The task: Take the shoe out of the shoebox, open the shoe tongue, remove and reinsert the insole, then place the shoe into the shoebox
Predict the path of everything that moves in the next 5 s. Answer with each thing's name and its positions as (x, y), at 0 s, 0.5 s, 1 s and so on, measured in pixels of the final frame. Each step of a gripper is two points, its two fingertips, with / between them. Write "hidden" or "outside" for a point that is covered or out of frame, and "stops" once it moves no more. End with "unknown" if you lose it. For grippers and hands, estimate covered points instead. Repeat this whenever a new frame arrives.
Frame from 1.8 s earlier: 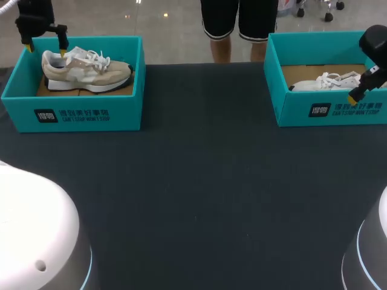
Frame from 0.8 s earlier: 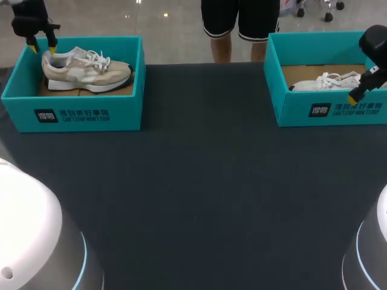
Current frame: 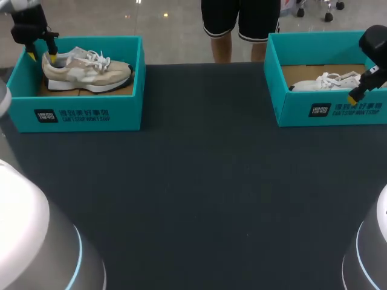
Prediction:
beige and white sneaker: (86, 72) (86, 72) (85, 69) (83, 66) (81, 61) (74, 46) (67, 31) (66, 21) (78, 19) (103, 32) (125, 48)
left gripper: (36, 62)/(53, 63) (36, 68)/(54, 69) (38, 68)/(52, 68) (40, 67)/(49, 66) (40, 63)/(46, 62) (30, 47)/(36, 46) (21, 31)/(27, 30) (18, 21)/(25, 20) (28, 19)/(35, 18) (48, 28)/(55, 27) (66, 43)/(73, 42)

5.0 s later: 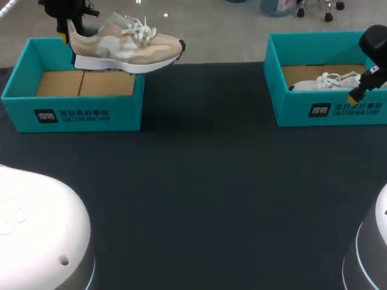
beige and white sneaker: (125, 48) (148, 66) (172, 92) (192, 114) (192, 115) (199, 145) (204, 168) (204, 182) stops
left gripper: (66, 43)/(73, 42) (85, 61)/(93, 59) (107, 85)/(115, 83) (126, 106)/(134, 104) (126, 107)/(134, 105) (138, 137)/(145, 136) (146, 159)/(154, 159) (150, 168)/(161, 170) (144, 165)/(166, 165) (136, 159)/(170, 156) (129, 160)/(164, 151)

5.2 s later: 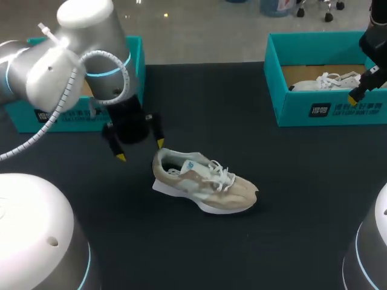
left gripper: (126, 161)/(160, 149) (122, 168)/(150, 144) (122, 172)/(142, 146) (123, 177)/(133, 147) (124, 180)/(127, 149) (125, 182)/(126, 153) (126, 184)/(124, 156) (126, 181)/(124, 153) (125, 179)/(124, 152) (125, 180)/(126, 152) (125, 179)/(129, 152)

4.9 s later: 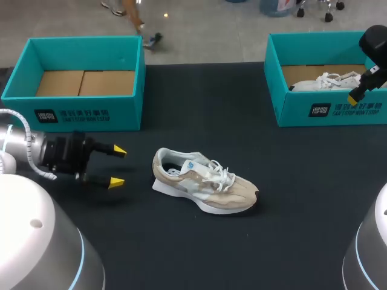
beige and white sneaker: (204, 183) (204, 183) (204, 183) (204, 183) (204, 183) (204, 183) (204, 183) (205, 181) (201, 178) (196, 176) (194, 175)
left gripper: (125, 181)/(127, 153) (126, 175)/(135, 148) (134, 171)/(146, 146) (141, 169)/(156, 144) (149, 173)/(164, 148) (156, 177)/(171, 150) (161, 182)/(175, 154) (165, 181)/(176, 157) (163, 182)/(169, 157) (159, 185)/(162, 159) (158, 188)/(159, 162)

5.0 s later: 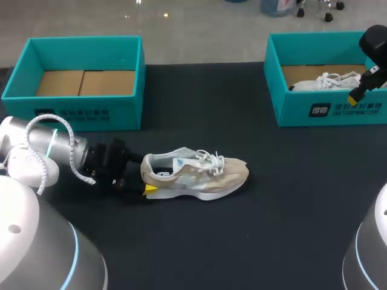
right gripper: (353, 106)/(383, 92) (353, 106)/(383, 92) (343, 112)/(374, 98) (342, 116)/(373, 105) (326, 129)/(359, 114) (303, 136)/(337, 123) (269, 144)/(308, 138) (233, 153)/(273, 149) (222, 154)/(261, 148) (198, 159)/(237, 153) (175, 164)/(214, 158)

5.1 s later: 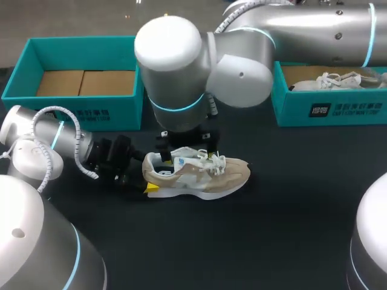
right gripper: (170, 166)/(209, 159) (163, 168)/(200, 159) (166, 169)/(202, 159) (175, 170)/(209, 161) (180, 168)/(215, 159) (187, 160)/(217, 154) (194, 156)/(215, 154) (195, 156)/(216, 155) (197, 156)/(216, 156) (209, 155)/(221, 155) (220, 154)/(224, 154)

